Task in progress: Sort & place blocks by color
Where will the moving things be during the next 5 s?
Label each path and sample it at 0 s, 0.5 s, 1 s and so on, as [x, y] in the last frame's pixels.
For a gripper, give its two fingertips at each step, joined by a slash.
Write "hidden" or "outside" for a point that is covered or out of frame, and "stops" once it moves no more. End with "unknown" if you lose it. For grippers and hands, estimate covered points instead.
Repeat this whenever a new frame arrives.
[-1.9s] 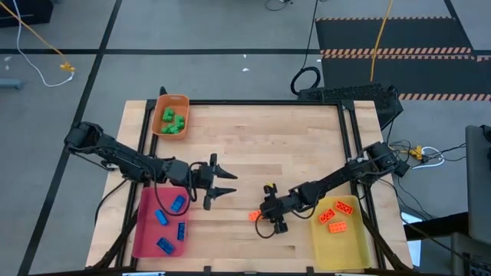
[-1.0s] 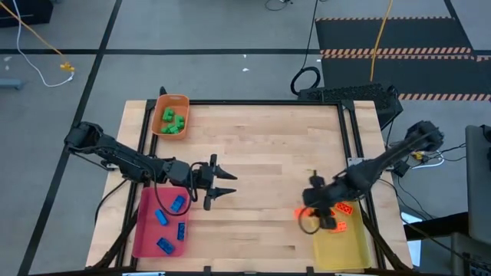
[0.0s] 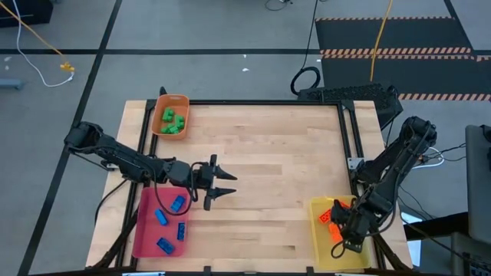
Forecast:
robot's left gripper: [238, 180]/[236, 191] [237, 180]/[236, 191] [237, 180]/[236, 191] [238, 179]/[237, 190] [238, 173]/[238, 184] [238, 160]/[239, 170] [231, 155]/[232, 161] [229, 157]/[229, 157] [225, 155]/[225, 155] [223, 154]/[223, 155] [211, 156]/[211, 156]
robot's right gripper: [351, 241]/[353, 230] [347, 236]/[350, 220] [321, 213]/[321, 204] [310, 199]/[310, 198] [298, 189]/[298, 189] [289, 171]/[289, 171] [287, 165]/[287, 165] [285, 163]/[285, 163] [288, 160]/[288, 160] [296, 161]/[296, 161] [301, 159]/[301, 159]

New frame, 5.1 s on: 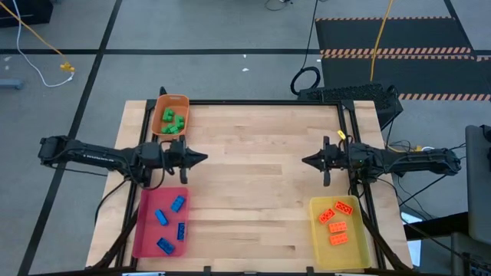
robot's left gripper: [209, 156]/[209, 156] [203, 159]/[203, 159] [200, 160]/[200, 160] [197, 160]/[197, 160] [197, 159]/[197, 159] [197, 158]/[197, 158] [197, 164]/[197, 164] stops

